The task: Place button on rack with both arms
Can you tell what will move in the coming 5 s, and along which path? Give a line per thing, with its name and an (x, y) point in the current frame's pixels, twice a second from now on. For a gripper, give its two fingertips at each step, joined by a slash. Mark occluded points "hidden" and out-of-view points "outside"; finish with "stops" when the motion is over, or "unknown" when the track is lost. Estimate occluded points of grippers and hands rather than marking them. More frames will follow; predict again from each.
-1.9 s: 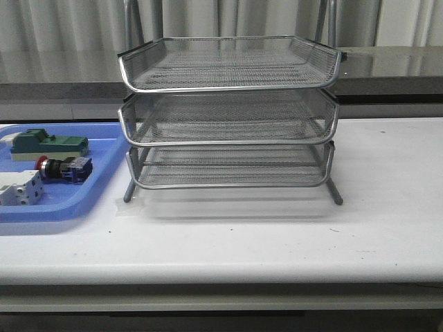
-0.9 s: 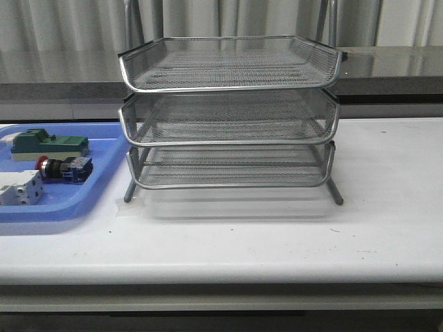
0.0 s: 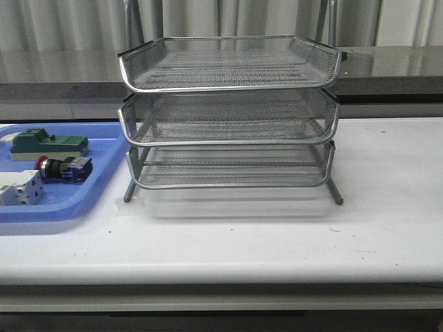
silver mesh tray: (229, 118) (229, 118) (229, 118) (229, 118) (229, 118) (229, 116) (229, 127) (230, 140) (231, 145) stops
robot's right gripper: outside outside (363, 91)/(392, 122) (332, 129)/(355, 157) (315, 122)/(334, 149) (315, 137)/(319, 143) (317, 152)/(321, 158) (341, 193)/(346, 200) (349, 193)/(361, 208) (386, 187)/(418, 210) outside

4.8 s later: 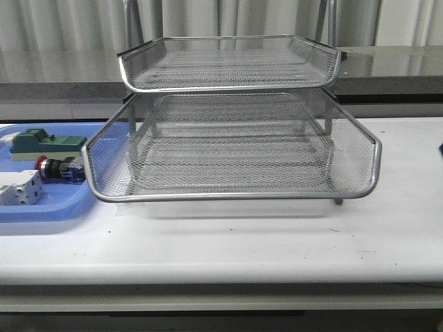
robot's left gripper: outside outside outside outside outside outside outside outside outside outside outside/(25, 63)

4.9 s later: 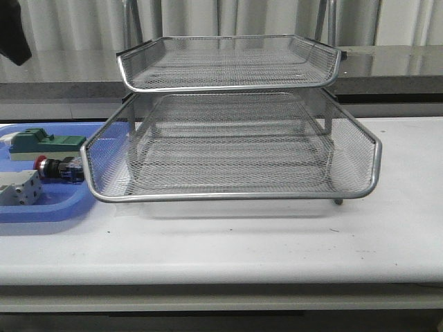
red-capped push button: (64, 169) (64, 169) (64, 169) (64, 169) (64, 169) (54, 141) (38, 94) (15, 21) (75, 1) (216, 102) (222, 129)
robot's left gripper: outside/(11, 53) (53, 102)/(64, 121) (65, 141)/(69, 163) (75, 144)/(77, 168) (80, 160)/(83, 183) (80, 163)/(81, 174) (62, 101)/(65, 110) (24, 7)/(31, 16) outside (256, 93)/(262, 104) (259, 131)/(264, 147)

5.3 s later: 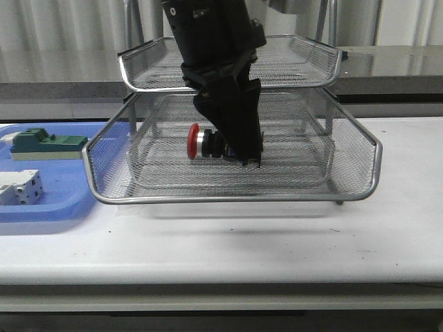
robot's left gripper: (258, 128)/(266, 151) (245, 95)/(255, 115) outside outside outside outside outside stops
robot's right gripper: outside outside outside outside outside outside outside outside outside outside (309, 220)/(309, 220)

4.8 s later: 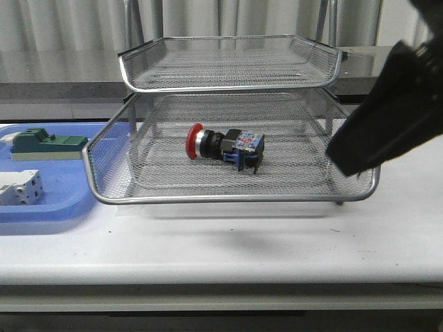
red-capped push button: (226, 147) (226, 146) (222, 138) (225, 116) stops
silver mesh tray: (232, 147) (232, 146) (229, 138) (228, 121) stops
robot's right gripper: (343, 158)/(343, 158) (282, 255)/(282, 255) (253, 234)/(253, 234) (266, 189)/(266, 189) (276, 185)/(276, 185) (326, 83)/(326, 83) outside outside outside outside outside

